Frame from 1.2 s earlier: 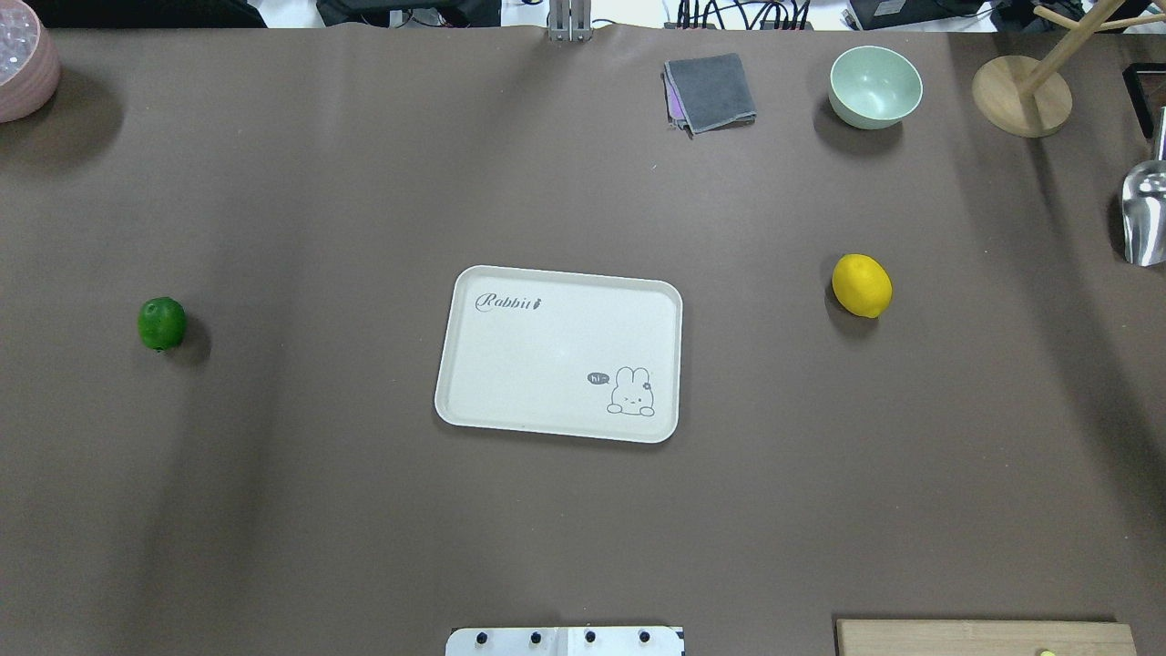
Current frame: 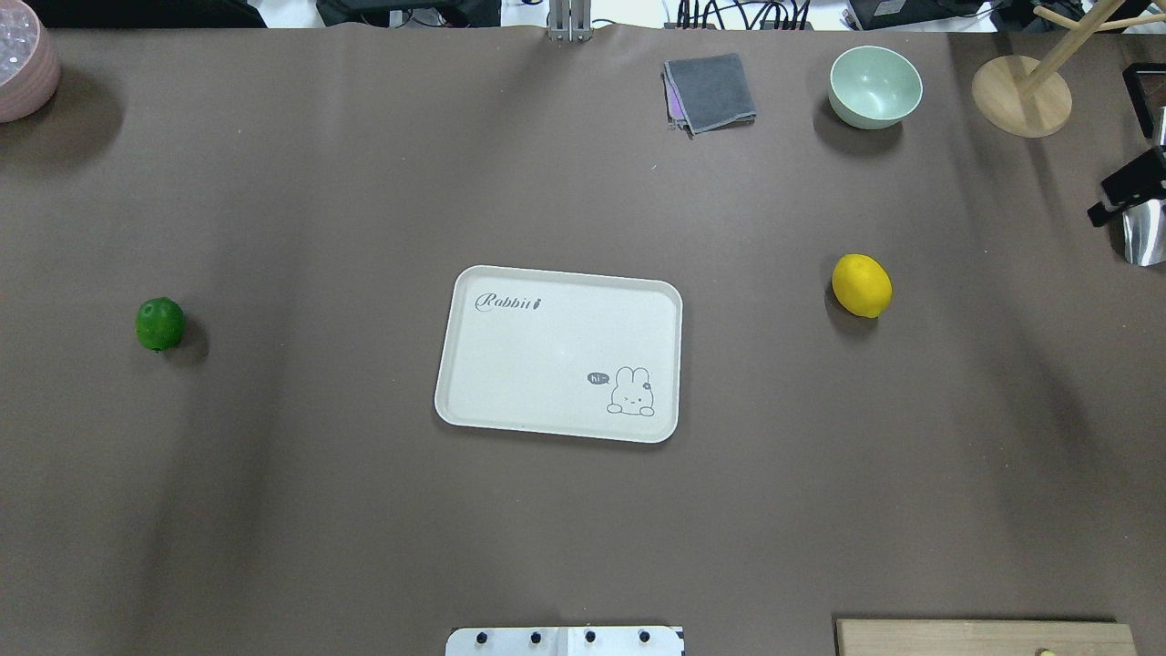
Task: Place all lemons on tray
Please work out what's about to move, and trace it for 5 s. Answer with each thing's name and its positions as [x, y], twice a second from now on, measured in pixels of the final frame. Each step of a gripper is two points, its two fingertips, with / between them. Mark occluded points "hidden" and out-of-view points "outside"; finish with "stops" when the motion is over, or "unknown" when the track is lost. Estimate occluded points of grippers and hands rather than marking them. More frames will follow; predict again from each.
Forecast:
yellow lemon: [862, 286] [862, 286] [862, 286] [862, 286] [865, 288] [854, 278] [802, 263] [720, 271] [663, 301] [653, 318] [642, 335]
green lime-like lemon: [160, 324] [160, 324] [160, 324] [160, 324] [160, 324] [160, 324] [160, 324] [159, 324] [161, 321] [175, 309] [189, 298]
robot's left gripper: outside outside outside outside/[22, 251] [54, 295]/[131, 280] [93, 320]/[165, 314] [98, 323]/[168, 321] [105, 324]/[173, 322] [128, 331]/[186, 328] [137, 333]/[172, 331] [153, 311]/[191, 306]
robot's right gripper: [1027, 228]/[1094, 223] [917, 253]/[981, 244] [861, 264]/[918, 248] [844, 283]/[898, 264] [838, 296]/[890, 275] [833, 288]/[870, 273] [770, 262]/[805, 245] [670, 286]/[701, 262] [629, 341]/[656, 312] [620, 355]/[655, 316] [657, 274]/[697, 239]

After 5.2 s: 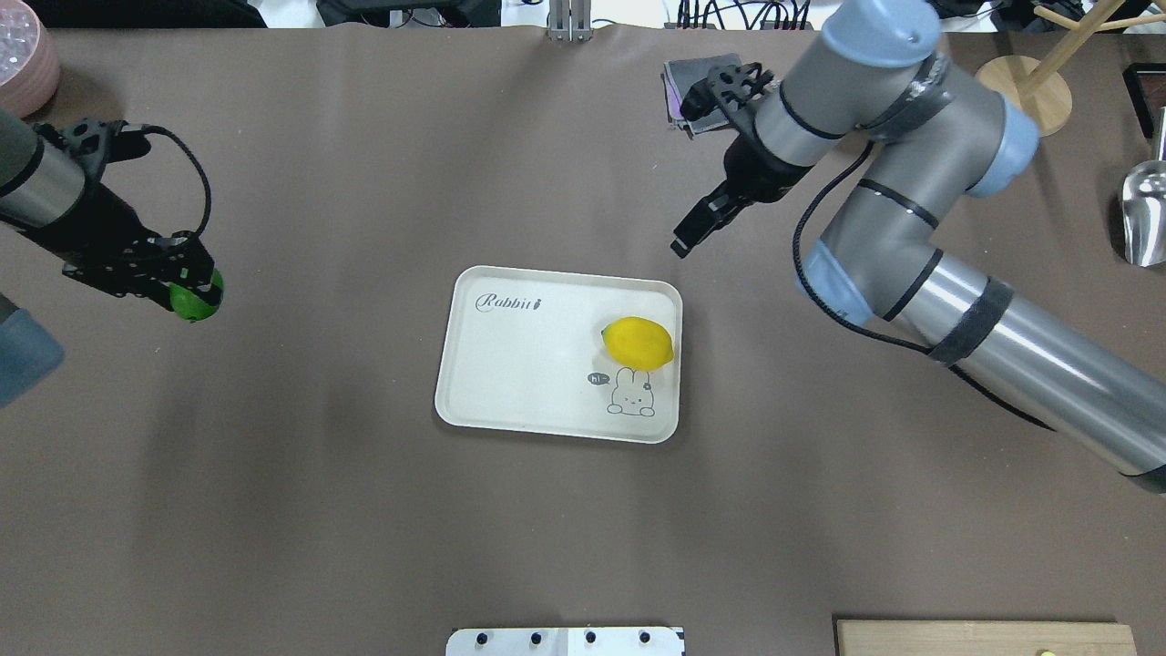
green lime-like lemon: [195, 293] [316, 311] [437, 329] [496, 338] [501, 341] stops
robot's left gripper: [209, 298]/[245, 294] [383, 320]/[415, 324] [471, 339]/[501, 345] [480, 338]/[514, 345] [463, 329]/[519, 339] [425, 271]/[483, 278] [326, 160]/[391, 176] [128, 84]/[216, 126] outside outside outside
robot's right gripper: [703, 242]/[745, 213] [829, 260]/[871, 234] [932, 232]/[981, 210] [1044, 210]/[1107, 200] [1131, 216]/outside outside outside outside outside stops

